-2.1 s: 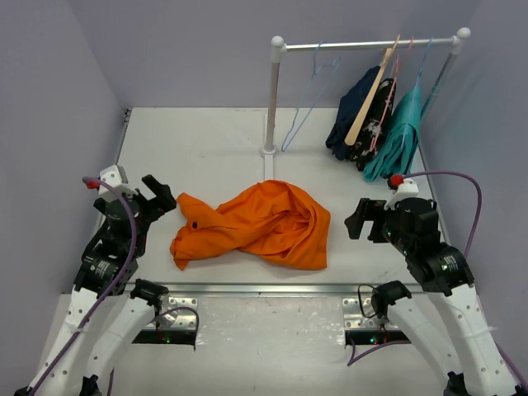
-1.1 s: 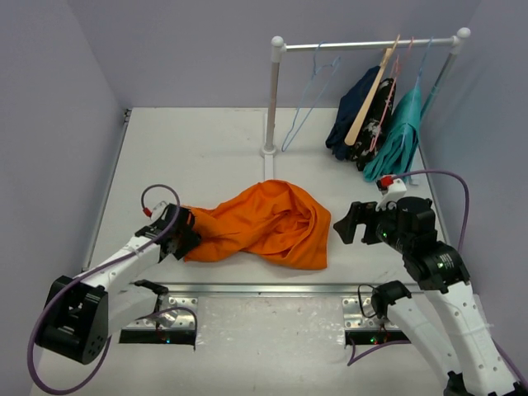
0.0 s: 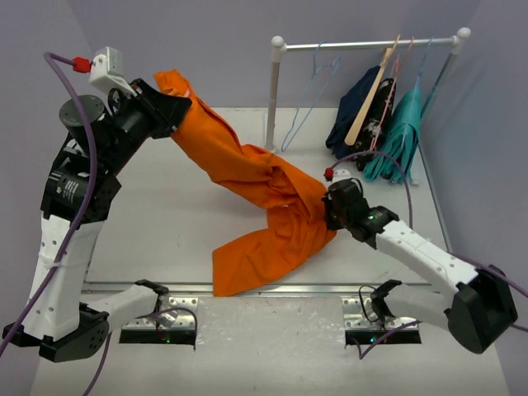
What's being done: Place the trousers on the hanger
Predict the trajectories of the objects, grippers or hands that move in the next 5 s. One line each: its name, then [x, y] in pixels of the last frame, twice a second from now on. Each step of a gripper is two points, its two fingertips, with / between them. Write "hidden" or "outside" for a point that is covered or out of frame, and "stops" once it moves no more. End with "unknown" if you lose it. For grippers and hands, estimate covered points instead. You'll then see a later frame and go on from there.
orange trousers: [257, 190] [280, 177] [235, 201] [235, 201] [261, 175] [269, 198] [265, 214] [259, 216] [256, 214] [254, 210] [254, 210]
light blue wire hanger: [312, 99] [312, 99] [320, 87] [311, 100] [312, 101] [318, 98] [313, 100] [312, 99] [316, 101] [308, 95] [317, 99]
left gripper: [191, 101]/[188, 106] [167, 84]/[165, 90] [162, 105]/[159, 108] [161, 102]/[158, 107] [166, 92]/[163, 96] [146, 135]/[143, 139] [149, 170]/[114, 157] [178, 194]/[148, 217] [186, 181]/[164, 211] [191, 157]/[165, 186] [183, 159]/[156, 202]
right gripper: [328, 221]/[331, 225] [380, 148]/[383, 153] [306, 251]/[324, 244] [307, 245]/[313, 246] [364, 187]/[367, 191] [368, 218]/[376, 222] [350, 234]/[367, 237] [347, 232]/[361, 233] [371, 247]/[378, 250] [380, 244]/[390, 268] [322, 245]/[341, 244]

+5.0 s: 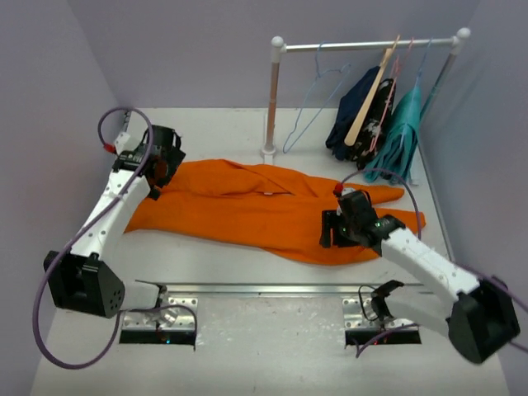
left gripper: [183, 155]/[156, 198] [183, 217]/[162, 258] [182, 209]/[168, 232] [182, 203]/[166, 228] [186, 214]/[169, 241] [189, 208]/[180, 219] [200, 182]/[189, 194] [191, 179]/[161, 211] [181, 215]/[162, 250] [174, 210]/[162, 236] [170, 211]/[162, 222]
right gripper: [324, 246]/[344, 245] [289, 240]/[307, 234] [291, 247]/[308, 240] [292, 254]/[308, 246] [294, 255]/[309, 247] [296, 254]/[308, 247] [294, 251]/[304, 245] [291, 246]/[301, 240] [293, 249]/[303, 244] stops

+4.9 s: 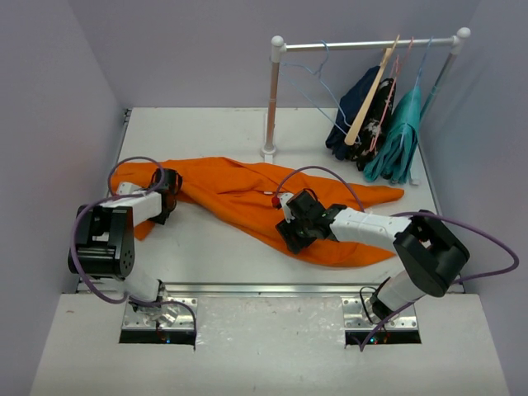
orange trousers: [261, 207] [261, 207] [257, 208] [255, 210] [252, 212] [251, 214] [252, 219] [253, 223] [257, 224] stops
left gripper: [172, 211]/[163, 223] [160, 211]/[157, 215] [146, 216]/[143, 220] [143, 229]/[139, 233] [138, 221]/[134, 225] [141, 212]/[135, 222] [155, 206]/[145, 229] [170, 201]/[154, 236] [169, 197]/[156, 235] stops
right gripper: [295, 252]/[305, 246] [295, 252]/[304, 247] [296, 253]/[306, 247] [294, 253]/[306, 247] [258, 259]/[266, 262] [267, 254]/[280, 257] [299, 250]/[325, 257] [330, 247]/[370, 257] [371, 252]/[395, 276] [407, 243]/[419, 276] [365, 219]/[401, 245]

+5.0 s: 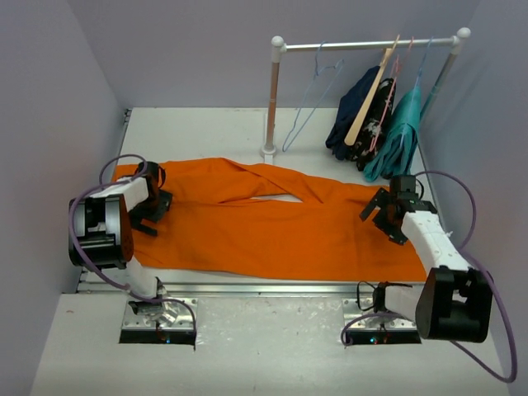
left gripper: [171, 196]/[156, 234] [153, 149]/[138, 193] [162, 137]/[147, 166] [159, 142]/[148, 161] [156, 146]/[150, 157] [154, 156]/[151, 160] [154, 187]/[152, 191] [156, 203]/[153, 207] [157, 203]/[154, 207] [156, 202]/[154, 206] [152, 198]/[149, 202]
right gripper: [362, 218]/[400, 243] [352, 226]/[389, 250] [337, 236]/[375, 257] [336, 232]/[374, 253] [334, 229]/[372, 249] [329, 224]/[364, 242] [309, 213]/[330, 218] [296, 205]/[306, 202] [298, 198]/[303, 198] [301, 194]/[306, 194] [317, 180]/[321, 180]

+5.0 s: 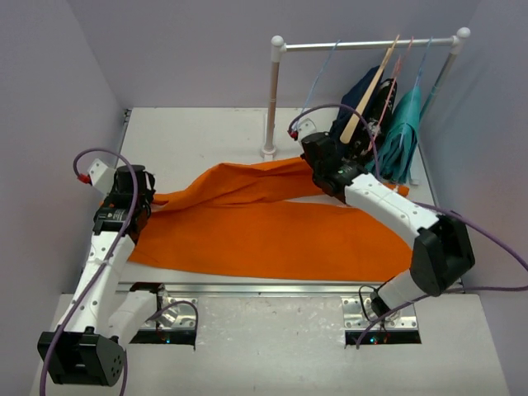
orange trousers: [267, 227] [274, 235] [279, 240] [276, 239] [273, 238] [264, 233] [253, 230] stops
light blue wire hanger: [315, 92] [327, 99] [326, 100] [327, 99] [325, 99] [327, 98] [327, 100] [327, 100] [326, 99] [324, 97] [323, 96]
left gripper: [152, 198]/[149, 202] [149, 199]/[147, 203] [147, 238]/[145, 242] [157, 202]/[118, 199] [194, 203]/[175, 239] [175, 193]/[167, 231] [160, 190]/[151, 228] [199, 199]/[174, 231] [236, 208]/[198, 234] [244, 211]/[205, 233] [237, 208]/[196, 233]
right gripper: [315, 178]/[319, 178] [343, 199]/[347, 201] [348, 230]/[353, 232] [345, 235]/[351, 236] [329, 242]/[344, 237] [352, 209]/[380, 221] [349, 215]/[381, 230] [351, 210]/[371, 218] [356, 206]/[366, 208] [369, 213]/[376, 215] [368, 218]/[392, 225]

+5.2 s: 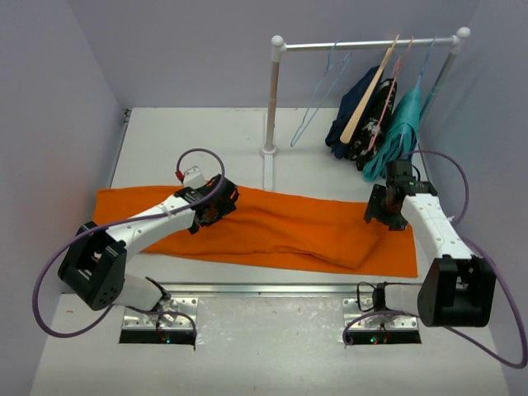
left gripper: [234, 207]/[192, 233] [236, 215]/[192, 234] [235, 219]/[189, 234] [233, 219]/[187, 234] [232, 219]/[187, 235] [230, 223]/[184, 238] [231, 219]/[185, 238] [231, 214]/[186, 236] [230, 213]/[185, 240] [226, 220]/[183, 251] [220, 227]/[182, 266]
right gripper: [367, 219]/[398, 229] [348, 229]/[367, 234] [326, 218]/[337, 216] [306, 222]/[330, 218] [338, 214]/[364, 219] [339, 212]/[350, 215] [362, 221]/[368, 225] [390, 234]/[394, 238] [397, 239]/[406, 245] [363, 236]/[384, 241] [302, 257]/[318, 247]

